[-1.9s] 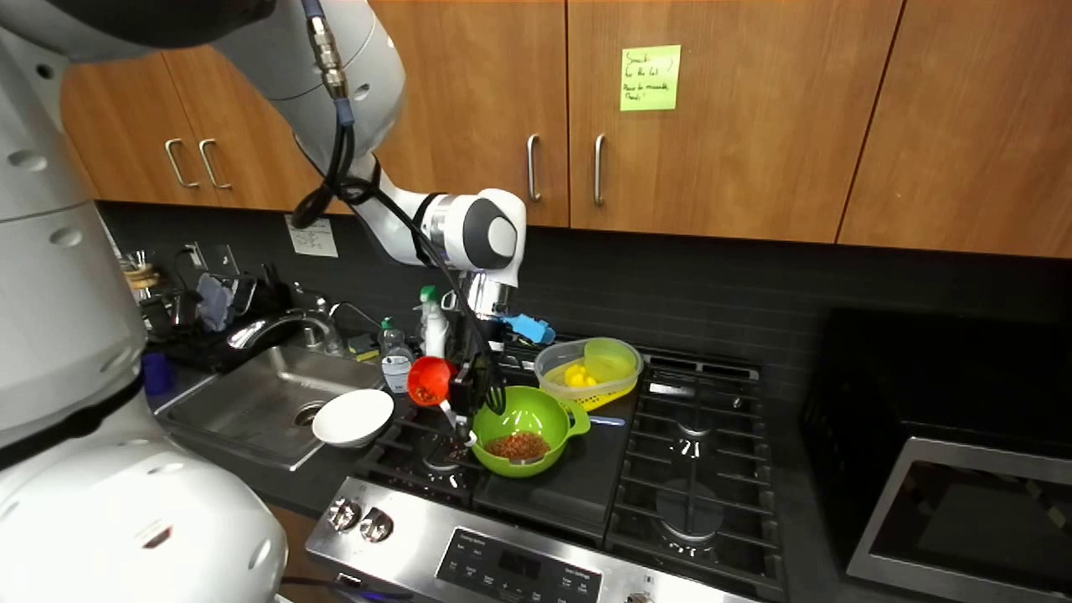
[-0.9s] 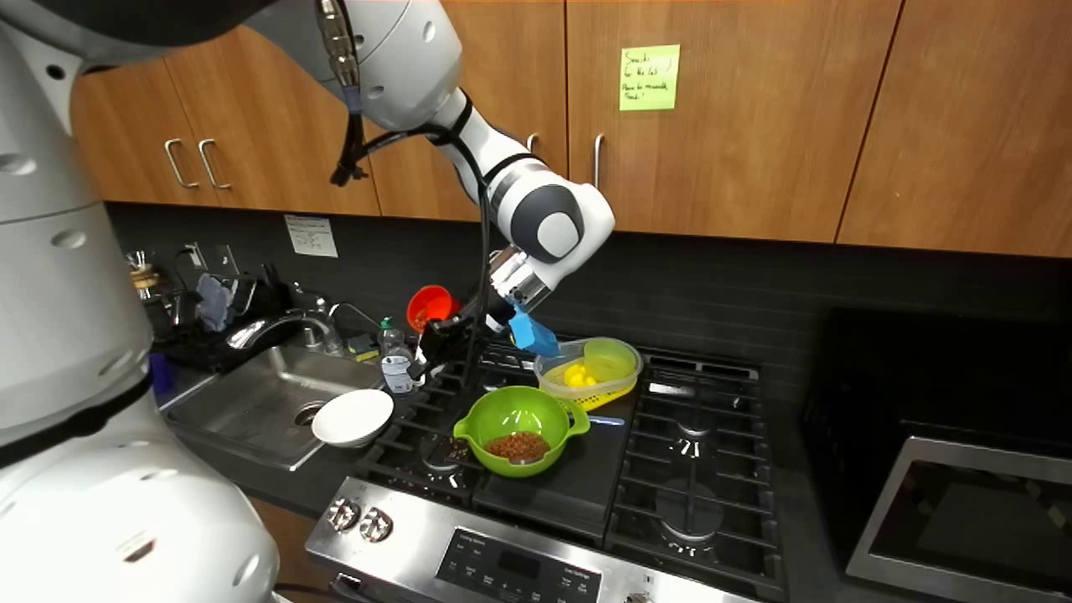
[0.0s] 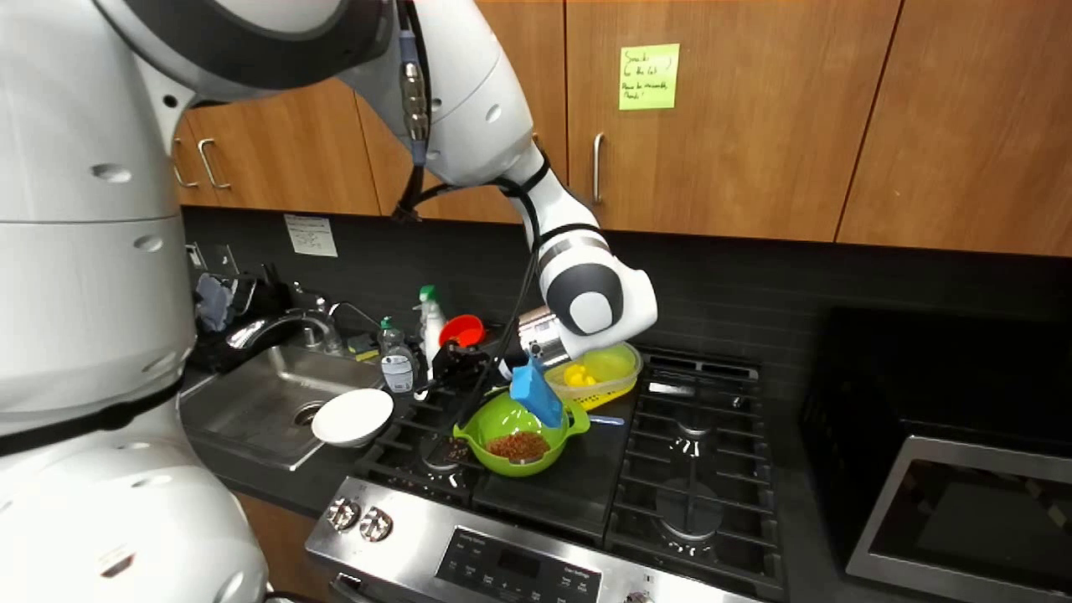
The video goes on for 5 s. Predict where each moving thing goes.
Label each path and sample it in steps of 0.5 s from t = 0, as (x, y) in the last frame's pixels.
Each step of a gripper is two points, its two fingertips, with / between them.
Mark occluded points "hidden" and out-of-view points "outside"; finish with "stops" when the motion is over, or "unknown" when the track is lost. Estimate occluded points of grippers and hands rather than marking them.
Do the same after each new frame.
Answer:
red measuring cup with metal handle: (457, 340) (483, 359) (525, 366) (544, 369) (548, 384) (556, 410) (559, 422) (560, 428) (567, 436) (583, 452) (590, 460)
gripper: (419, 390)/(418, 389) (439, 406)/(438, 405) (491, 412)/(490, 411) (505, 415)/(504, 414) (510, 430)/(509, 429) (521, 463)/(520, 463) (521, 470)/(519, 469) (529, 485)/(528, 484) (531, 486)/(530, 485) (551, 506)/(550, 505) (557, 504)/(556, 503)

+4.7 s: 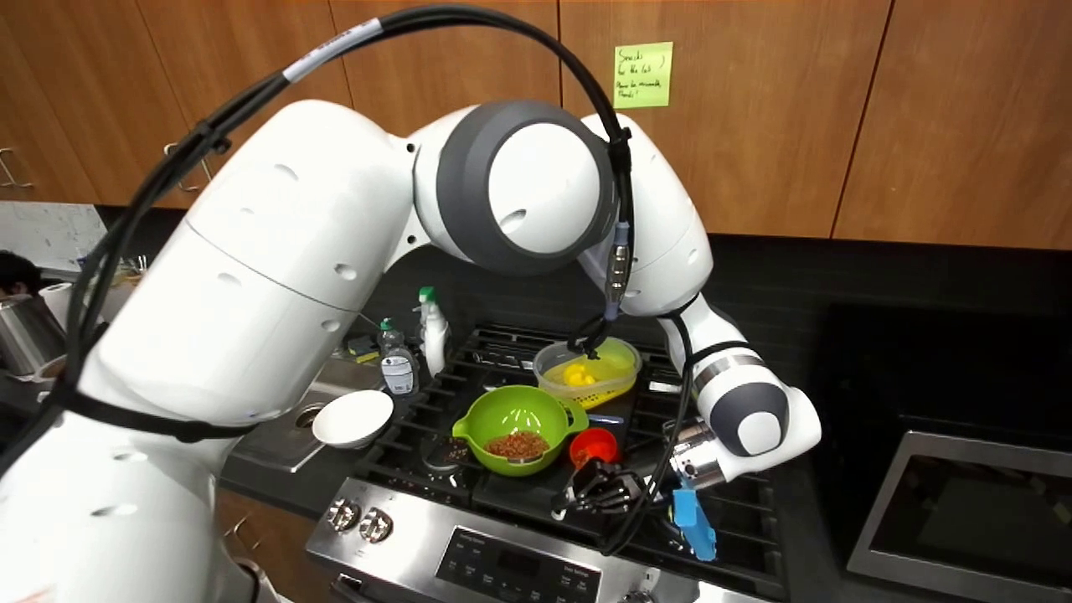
red measuring cup with metal handle: (590, 457) (590, 461) (590, 465) (591, 466) (587, 466) (586, 467) (586, 469) (586, 470) (586, 479) (587, 488) (588, 491)
gripper: (556, 508)/(554, 506) (557, 502)/(555, 501) (556, 511)/(555, 510) (557, 512)/(556, 510) (552, 506)/(552, 505) (552, 504)/(551, 502) (553, 503)/(552, 501) (552, 503)/(552, 501) (558, 505)/(554, 496) (563, 511)/(553, 489) (567, 514)/(553, 483)

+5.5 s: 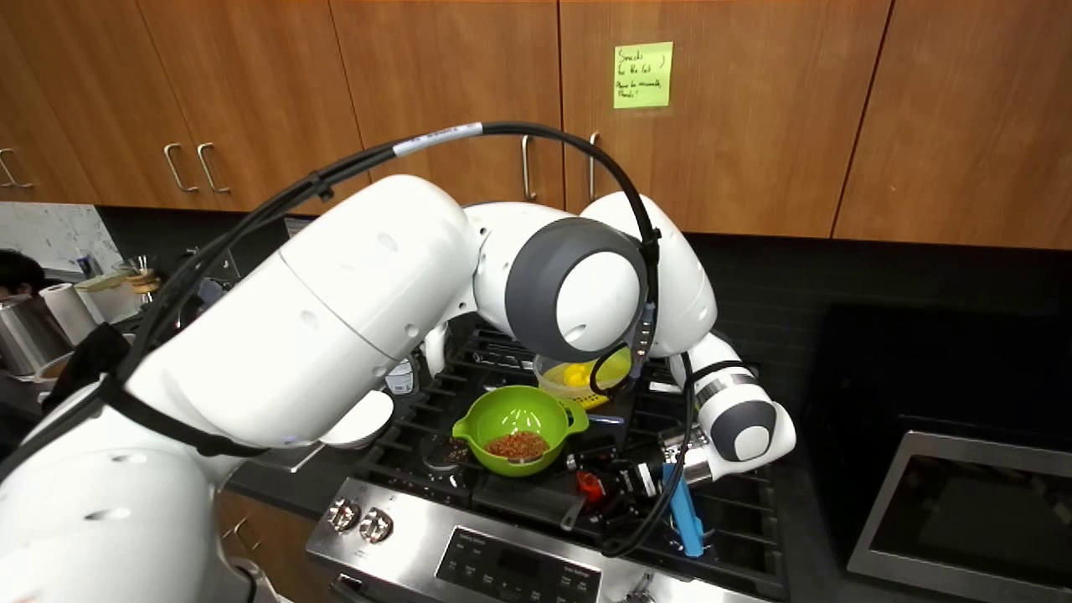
gripper: (573, 516)/(555, 476) (582, 517)/(561, 476) (581, 515)/(560, 474) (582, 514)/(561, 473) (586, 513)/(565, 473) (583, 507)/(565, 468) (588, 505)/(570, 466) (600, 502)/(583, 463) (613, 494)/(600, 457) (593, 466)/(592, 427) (574, 457)/(580, 418)

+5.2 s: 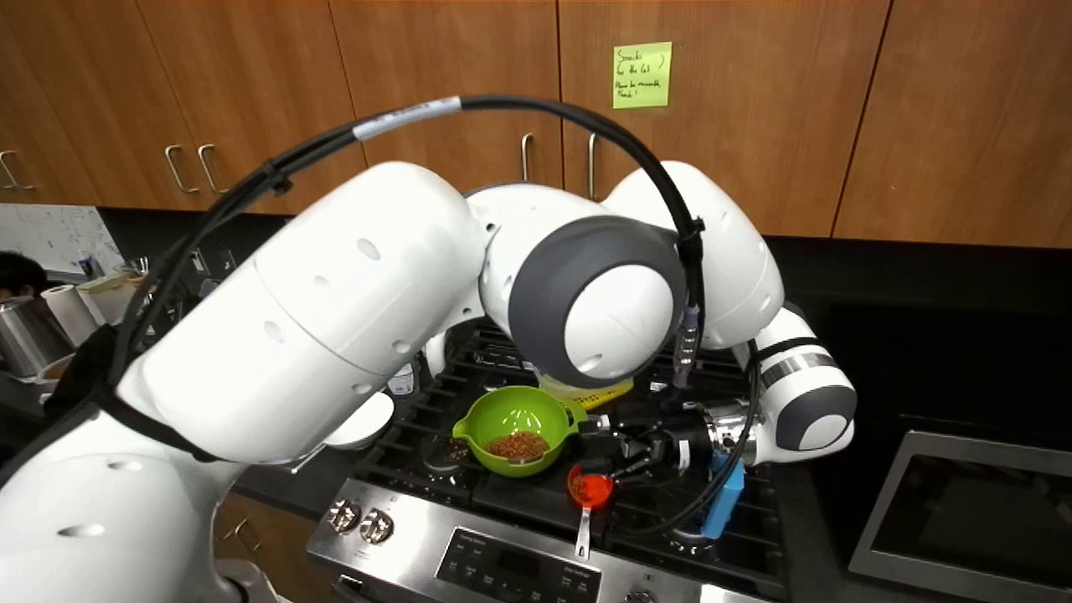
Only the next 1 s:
gripper: (580, 467)/(579, 432) (648, 561)/(622, 534) outside

